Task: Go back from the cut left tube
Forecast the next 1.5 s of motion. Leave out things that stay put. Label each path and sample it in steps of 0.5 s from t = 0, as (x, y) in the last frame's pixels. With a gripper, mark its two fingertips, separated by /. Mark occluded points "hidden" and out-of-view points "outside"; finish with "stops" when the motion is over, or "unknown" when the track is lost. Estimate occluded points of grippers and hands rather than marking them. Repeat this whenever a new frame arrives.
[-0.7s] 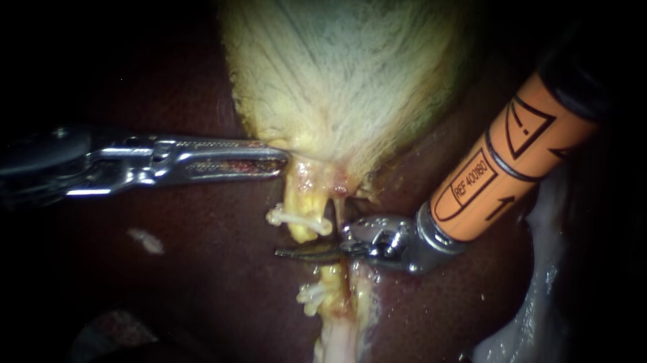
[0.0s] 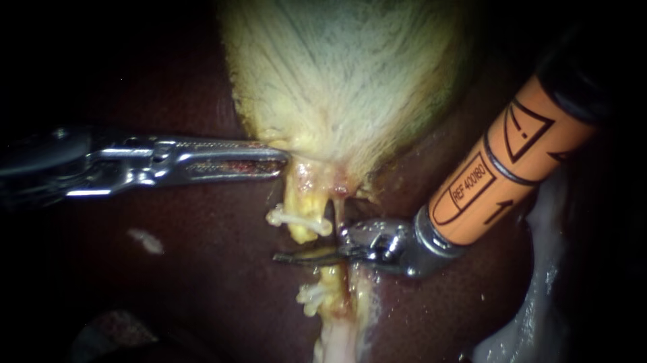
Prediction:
right scissors gripper: (273, 258)/(274, 260) (282, 245)/(279, 279) (319, 294)/(339, 341) (379, 238)/(391, 289)

